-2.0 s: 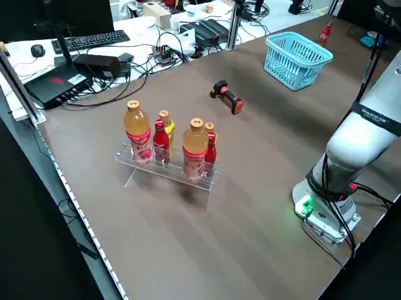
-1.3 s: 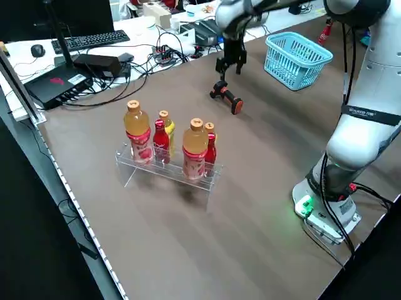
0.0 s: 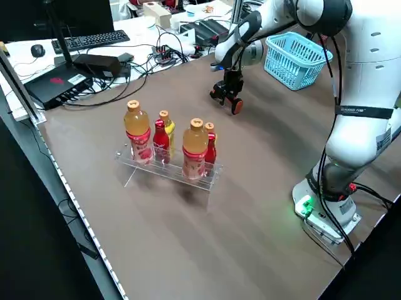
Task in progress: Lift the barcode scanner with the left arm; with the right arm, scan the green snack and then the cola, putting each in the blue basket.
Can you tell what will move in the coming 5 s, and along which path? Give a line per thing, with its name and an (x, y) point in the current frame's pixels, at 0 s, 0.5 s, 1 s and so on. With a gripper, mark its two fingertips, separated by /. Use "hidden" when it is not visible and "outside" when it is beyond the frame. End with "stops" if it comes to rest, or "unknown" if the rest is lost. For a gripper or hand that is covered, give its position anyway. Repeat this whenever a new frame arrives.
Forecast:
black and orange barcode scanner: (227, 97) (225, 94) (224, 91) (239, 68) (267, 32) (294, 14) (314, 8) (311, 7) (309, 5) (307, 8) (306, 13)
green snack packet: hidden hidden hidden hidden (321, 11) hidden hidden hidden (304, 16) (303, 24) (302, 33)
left gripper: (222, 104)/(236, 96) (222, 100)/(233, 93) (222, 96)/(230, 91) (239, 74)/(246, 69) (267, 39)/(273, 34) (293, 21)/(299, 16) (311, 15)/(316, 11) (309, 13)/(314, 9) (307, 11)/(312, 7) (306, 15)/(311, 10) (305, 19)/(310, 14)
right gripper: outside outside outside outside (320, 9)/(330, 11) (318, 8)/(327, 10) (313, 7)/(322, 10) (307, 10)/(316, 12) (302, 12)/(310, 15) (300, 20)/(308, 23) (300, 29)/(307, 32)

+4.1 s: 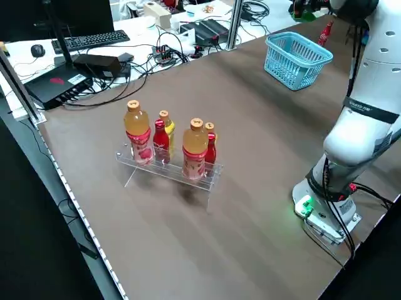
black and orange barcode scanner: (308, 5) (307, 9) (301, 17) (265, 50) (240, 78) (230, 95) (230, 99) (230, 99) (230, 99) (230, 99) (231, 96)
green snack packet: (304, 16) (303, 25) (301, 36) (294, 55) (290, 64) stops
left gripper: (306, 11)/(311, 7) (305, 16)/(310, 11) (300, 24)/(305, 19) (264, 55)/(270, 50) (239, 83)/(245, 78) (227, 99)/(236, 94) (223, 97)/(238, 93) (221, 90)/(236, 86) (220, 90)/(236, 86) (222, 97)/(236, 93) (227, 95)/(234, 91)
right gripper: (301, 13)/(309, 16) (300, 21)/(308, 24) (299, 30)/(306, 33) (295, 38)/(300, 41) outside outside outside outside outside outside outside

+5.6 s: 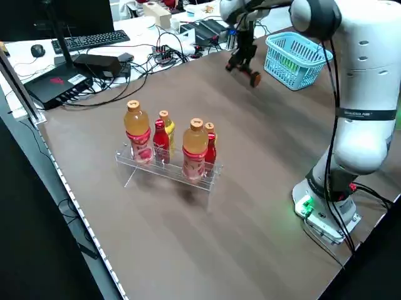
black and orange barcode scanner: (244, 70) (273, 41) (303, 11) (304, 10) (304, 10) (304, 9) (303, 9) (299, 18) (296, 27) (280, 41) (245, 64)
left gripper: (239, 69)/(247, 66) (269, 40)/(276, 37) (300, 11)/(306, 7) (300, 10)/(306, 7) (301, 10)/(307, 6) (300, 9)/(307, 5) (300, 9)/(306, 5) (295, 18)/(302, 14) (291, 27)/(298, 23) (276, 41)/(283, 37) (241, 64)/(248, 61)

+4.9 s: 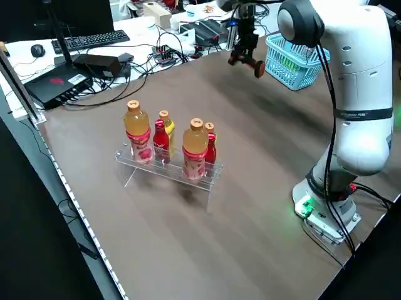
black and orange barcode scanner: (247, 62) (236, 80) (227, 96) stops
left gripper: (242, 62)/(249, 58) (232, 80)/(239, 77) (222, 95)/(230, 91) (217, 83)/(228, 80) (212, 71)/(226, 69) (213, 50)/(229, 48) (223, 20)/(240, 18) (228, 18)/(246, 15) (234, 15)/(252, 12) (236, 14)/(254, 12) (238, 14)/(256, 12)
right gripper: outside outside outside outside outside (298, 48)/(307, 49) (299, 37)/(306, 35) outside outside outside outside

